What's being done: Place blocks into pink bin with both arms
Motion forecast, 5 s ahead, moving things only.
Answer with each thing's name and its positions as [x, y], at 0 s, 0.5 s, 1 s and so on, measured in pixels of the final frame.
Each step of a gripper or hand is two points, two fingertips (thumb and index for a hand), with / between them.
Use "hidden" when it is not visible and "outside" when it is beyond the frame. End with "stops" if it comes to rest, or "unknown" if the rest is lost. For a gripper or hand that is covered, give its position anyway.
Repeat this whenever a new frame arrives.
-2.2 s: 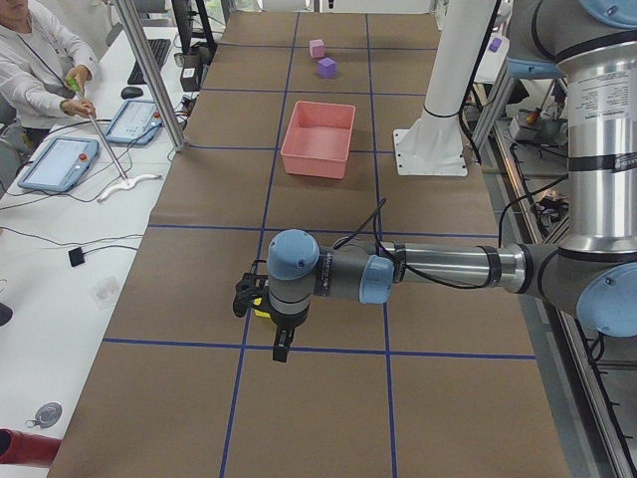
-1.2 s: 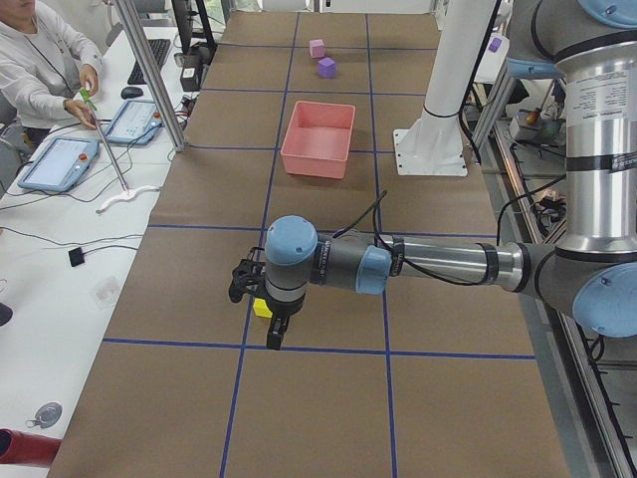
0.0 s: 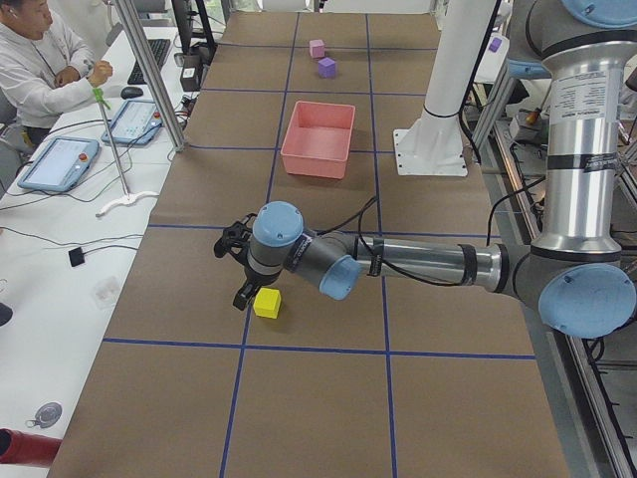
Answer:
yellow block: [267, 303] [267, 303] [267, 304] [266, 299] [259, 280] [252, 251] [267, 200] [286, 154] [298, 127] hidden hidden
hand on the right: [99, 63]/[110, 65] [101, 64]/[111, 66] [102, 65]/[112, 67] [103, 65]/[113, 67] [105, 63]/[115, 64] [107, 60]/[117, 60] [109, 61]/[119, 61] [110, 63]/[121, 65] [110, 65]/[121, 68] stops
robot's left gripper: [245, 303]/[266, 276] [250, 310]/[267, 283] [254, 313]/[268, 287] [258, 313]/[270, 289] [259, 308]/[268, 292] [245, 256]/[252, 242] [266, 173]/[270, 159] [299, 134]/[303, 120] [310, 130]/[316, 110] [296, 155]/[311, 137] [284, 177]/[302, 160]
robot's right gripper: [320, 7]/outside [321, 7]/outside [321, 8]/outside [322, 8]/outside [322, 8]/outside [322, 8]/outside [321, 7]/outside [319, 9]/[317, 3] [320, 12]/[318, 5] [321, 19]/[319, 12] [322, 30]/[318, 22]

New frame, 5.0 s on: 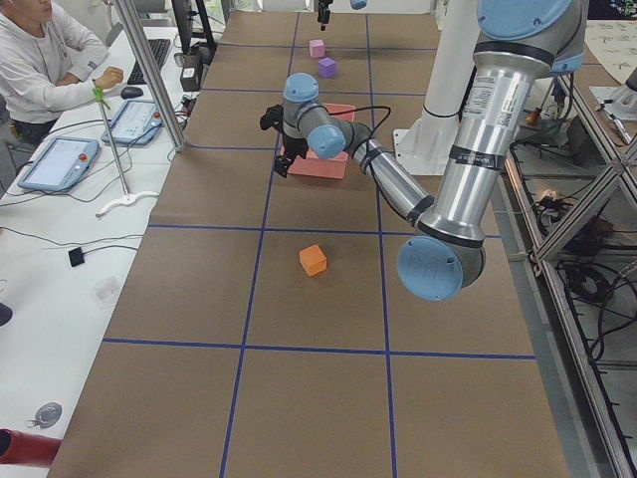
pink block: [317, 48] [317, 48] [317, 48] [314, 48] [306, 47] [298, 46] [295, 55] [304, 82] [312, 107] [318, 116] [324, 126]
robot's left gripper: [284, 177]/[302, 160] [283, 179]/[301, 162] [283, 178]/[302, 161] [283, 178]/[301, 161] [283, 179]/[301, 161] [283, 182]/[300, 164] [281, 187]/[299, 170] [281, 189]/[298, 172] [281, 191]/[297, 173] [278, 195]/[294, 177] [274, 203]/[291, 186]
robot's right gripper: [322, 30]/[318, 22] [321, 38]/[316, 30] [317, 42]/[313, 34] [319, 47]/[314, 38] [313, 51]/[310, 45] [297, 48]/[296, 43] [283, 55]/[284, 51] [284, 86]/[289, 81] [306, 111]/[312, 104] [332, 118]/[340, 105] [321, 104]/[328, 91]

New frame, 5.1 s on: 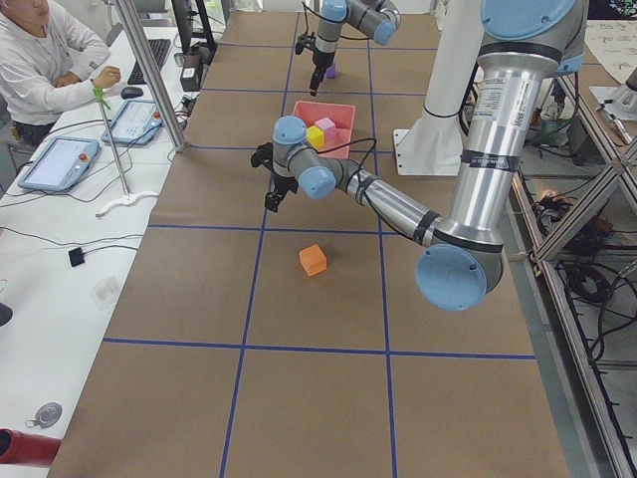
robot's left gripper: [274, 209]/[293, 192] [288, 240]/[308, 223] [289, 262]/[312, 247] [291, 262]/[314, 247] [296, 266]/[318, 250] [300, 267]/[321, 252] [307, 259]/[329, 244] [306, 262]/[328, 246] [304, 265]/[325, 250] [305, 258]/[318, 246] [303, 213]/[313, 201]
robot's right gripper: [313, 96]/[320, 82] [297, 66]/[300, 53] [294, 52]/[295, 40] [295, 50]/[295, 38] [295, 50]/[295, 38] [295, 50]/[295, 38] [294, 50]/[295, 38] [294, 50]/[295, 38] [294, 50]/[295, 38] [294, 47]/[294, 35] [298, 35]/[296, 23]

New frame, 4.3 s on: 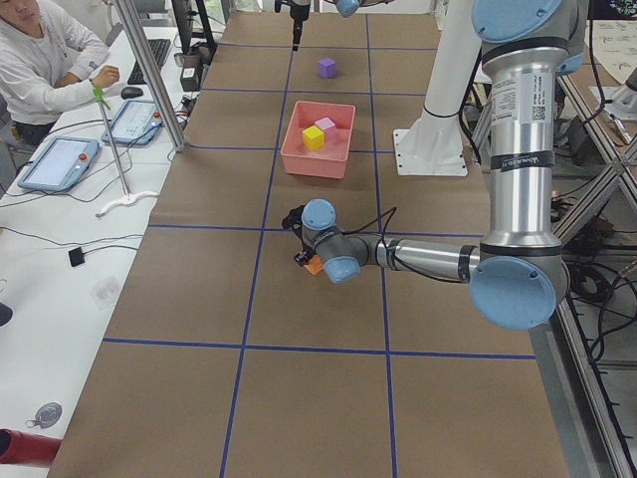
orange block: [315, 261] hidden hidden hidden [315, 152] stops
purple block: [326, 68] [326, 68] [326, 68] [326, 68] [326, 68] [326, 68] [326, 68] [326, 68] [323, 69] [316, 69] [319, 80]
hand on the right: [108, 66]/[118, 69] [108, 66]/[119, 69] [108, 66]/[119, 69] [108, 67]/[119, 70] [108, 67]/[119, 70] [92, 72]/[96, 76] [73, 77]/[70, 82] [61, 80]/[54, 86] [68, 74]/[68, 82] [68, 70]/[72, 79] [75, 67]/[81, 74]
robot's left gripper: [304, 263]/[321, 249] [306, 235]/[317, 224] [300, 167]/[307, 153] [310, 132]/[316, 117] [316, 128]/[324, 105] [315, 130]/[324, 106] [316, 130]/[324, 107] [316, 130]/[325, 107] [316, 131]/[325, 107] [311, 144]/[320, 121] [291, 183]/[306, 162]
robot's right gripper: [294, 49]/[295, 38] [295, 38]/[294, 27] [304, 35]/[301, 24] [317, 37]/[313, 28] [324, 45]/[318, 38] [329, 61]/[320, 52] [331, 64]/[322, 55] [331, 68]/[323, 60] [326, 73]/[321, 67] [318, 70]/[314, 65] [306, 67]/[306, 63]

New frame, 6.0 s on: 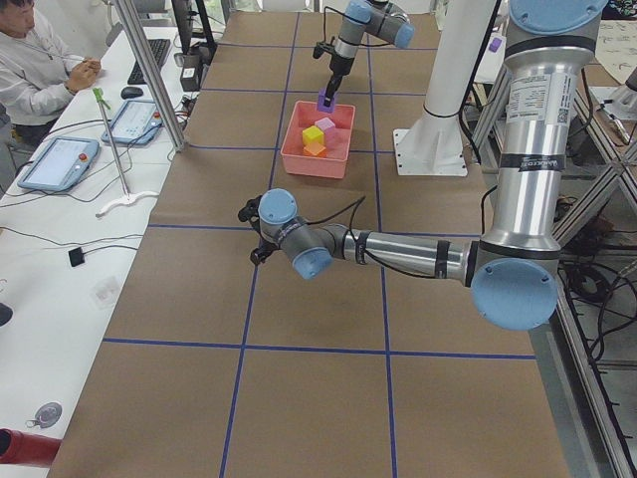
purple block: [326, 102] [333, 140] stops
hand on the left: [88, 65]/[97, 68] [87, 66]/[96, 69] [66, 80]/[73, 84] [63, 79]/[70, 83] [75, 65]/[83, 69] [81, 64]/[90, 67] [84, 68]/[93, 72] stops
robot's left gripper: [263, 259]/[285, 241] [263, 263]/[285, 245] [259, 269]/[282, 249] [241, 289]/[264, 266] [243, 332]/[267, 303] [257, 362]/[276, 329] [269, 364]/[276, 327] [268, 357]/[274, 320] [271, 358]/[279, 321] [291, 372]/[298, 335] [303, 379]/[308, 341]
robot's right gripper: [325, 104]/[328, 98] [331, 113]/[336, 104] [322, 106]/[327, 96] [294, 72]/[298, 60] [288, 40]/[288, 28] [293, 19]/[292, 8] [307, 10]/outside [318, 3]/outside stops

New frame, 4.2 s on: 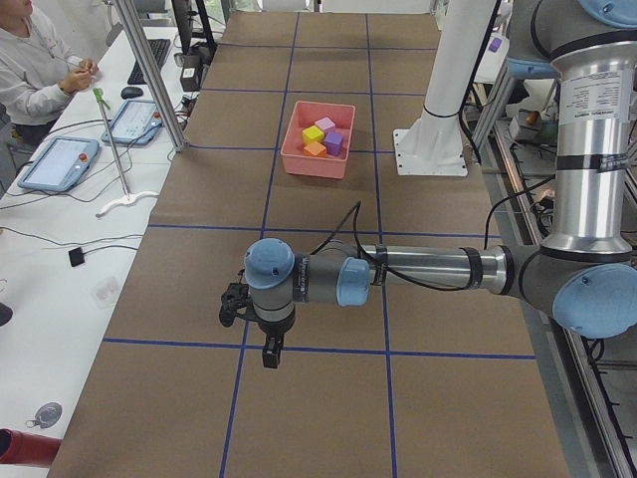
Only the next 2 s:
robot's left gripper: [276, 361]/[284, 325] [296, 375]/[303, 338] [303, 378]/[309, 341] [300, 372]/[307, 335] [296, 364]/[304, 327]

